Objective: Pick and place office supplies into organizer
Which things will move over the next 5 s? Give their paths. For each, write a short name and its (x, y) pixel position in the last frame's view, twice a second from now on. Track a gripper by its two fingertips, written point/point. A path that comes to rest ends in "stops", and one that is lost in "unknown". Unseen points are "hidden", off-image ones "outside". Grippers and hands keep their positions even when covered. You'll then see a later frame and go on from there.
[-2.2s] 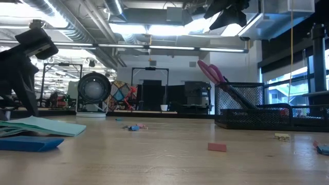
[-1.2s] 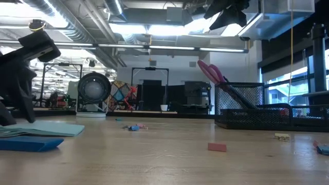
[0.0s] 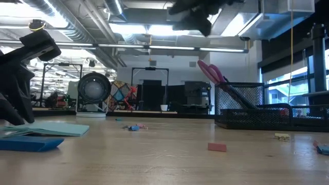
mint green sticky note pad: (43, 130) (45, 129) (47, 129) (49, 128) (49, 128) (48, 126) (48, 123) (51, 122) (56, 117) (97, 92) (145, 55)
robot's left gripper: (31, 123)/(26, 126) (30, 123)/(25, 126) (34, 121)/(29, 124) (34, 121)/(30, 124) (39, 119)/(34, 122) (52, 113)/(41, 121) (56, 109)/(47, 116) (58, 103)/(52, 108) (54, 106)/(54, 106) (85, 88)/(85, 88) (147, 41)/(147, 41)
robot's right gripper: (169, 14)/(173, 30) (128, 30)/(132, 42) (107, 71)/(112, 77) (76, 105)/(85, 108) (78, 127)/(87, 126) (79, 127)/(88, 127) (79, 128)/(88, 127) (80, 128)/(89, 128) (80, 128)/(89, 128) (126, 57)/(129, 66) (190, 11)/(187, 20)

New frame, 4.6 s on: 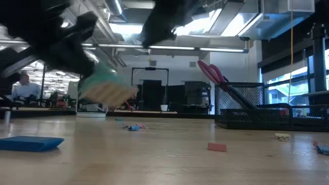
mint green sticky note pad: (106, 86) (154, 47) (169, 41) (182, 35) (188, 31) (186, 34) (188, 32) (187, 31) (183, 34) (180, 35) (178, 36)
robot's left gripper: (101, 77)/(101, 77) (149, 39)/(149, 39) (167, 24)/(167, 24) (179, 31)/(179, 31) (182, 24)/(182, 24) (179, 28)/(179, 28) (181, 25)/(181, 25) (182, 24)/(182, 24) (174, 30)/(174, 30) stops
robot's right gripper: (140, 40)/(142, 49) (201, 11)/(198, 19) (215, 10)/(212, 21) (208, 14)/(204, 20) (196, 23)/(192, 26) (193, 24)/(190, 26) (192, 22)/(190, 25) (191, 22)/(189, 24) (191, 21)/(190, 23) (186, 13)/(185, 16) (186, 14)/(186, 18)

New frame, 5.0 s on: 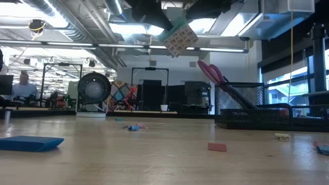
mint green sticky note pad: (178, 36) (180, 36) (181, 36) (182, 36) (197, 29) (230, 17) (256, 15) (278, 26) (277, 29) (278, 60) (278, 80)
robot's left gripper: (173, 30)/(173, 30) (175, 28)/(175, 28) (175, 28)/(175, 28) (176, 27)/(176, 27) (172, 15)/(172, 14) outside (160, 7)/(161, 5) (162, 19)/(164, 17) (163, 22)/(165, 20) stops
robot's right gripper: (186, 14)/(186, 18) (180, 17)/(179, 20) (178, 19)/(178, 21) (179, 22)/(179, 22) (189, 17)/(189, 17) outside (256, 5)/(256, 5) (280, 12)/(280, 13) (277, 15)/(277, 15) (278, 49)/(278, 50) (275, 74)/(275, 74)

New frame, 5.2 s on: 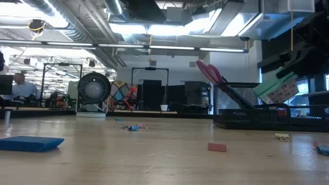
mint green sticky note pad: (277, 87) (278, 85) (277, 77) (279, 81) (283, 94) (288, 109) (298, 117) (298, 121) stops
robot's left gripper: (163, 22)/(165, 20) (163, 22)/(165, 20) (163, 22)/(165, 21) (162, 25)/(163, 23) (160, 26)/(161, 25) (159, 28)/(160, 27) (159, 28)/(160, 27) (160, 27)/(161, 26) (160, 27)/(161, 26) (155, 25)/(153, 23) (131, 23)/(119, 12)
robot's right gripper: (276, 77)/(275, 77) (276, 77)/(276, 78) (270, 58)/(270, 58) (273, 61)/(273, 61) (274, 83)/(274, 83) (271, 101)/(271, 101) (282, 118)/(281, 116) (288, 108)/(286, 104) (285, 98)/(284, 95) (275, 40)/(272, 47) (256, 32)/(256, 38)

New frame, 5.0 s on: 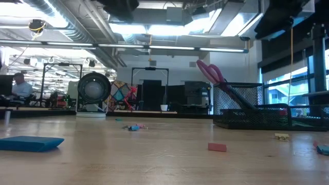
blue eraser: (28, 143) (28, 143) (28, 143) (29, 143) (51, 131) (125, 83) (178, 61) (217, 55) (217, 54) stops
robot's left gripper: (131, 23)/(119, 12) (100, 80)/(78, 69) (52, 130)/(17, 130) (40, 152)/(8, 159) (48, 151)/(34, 155) (102, 98)/(98, 96) (191, 61)/(191, 59) (215, 55)/(217, 54) (215, 52)/(217, 52) stops
robot's right gripper: (256, 32)/(256, 38) (249, 39)/(250, 42) (248, 41)/(249, 44) (248, 41)/(249, 44) (248, 41)/(249, 44) (248, 41)/(249, 44) (248, 41)/(249, 43) (249, 40)/(249, 43) (238, 22)/(242, 34) (224, 28)/(232, 42) (214, 39)/(222, 52)

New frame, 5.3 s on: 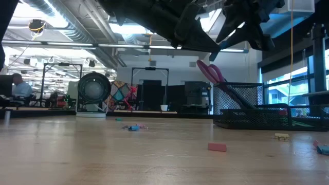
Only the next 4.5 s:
blue eraser: (217, 51) (217, 51) (230, 58) (244, 69) (249, 86) (251, 106) (253, 107) (252, 117) stops
robot's left gripper: (216, 50)/(218, 50) (216, 49)/(218, 49) (210, 38)/(214, 36) (192, 24)/(197, 20) (191, 25)/(195, 20) (191, 25)/(195, 20) (191, 25)/(195, 20) (190, 26)/(195, 21) (168, 54)/(169, 52) (143, 72)/(136, 72)
robot's right gripper: (216, 43)/(220, 49) (218, 46)/(219, 47) (227, 52)/(228, 53) (241, 63)/(242, 63) (245, 84)/(245, 85) (248, 101)/(249, 101) (250, 102)/(251, 104) (249, 101)/(252, 105) (249, 84)/(251, 89) (237, 65)/(238, 70)

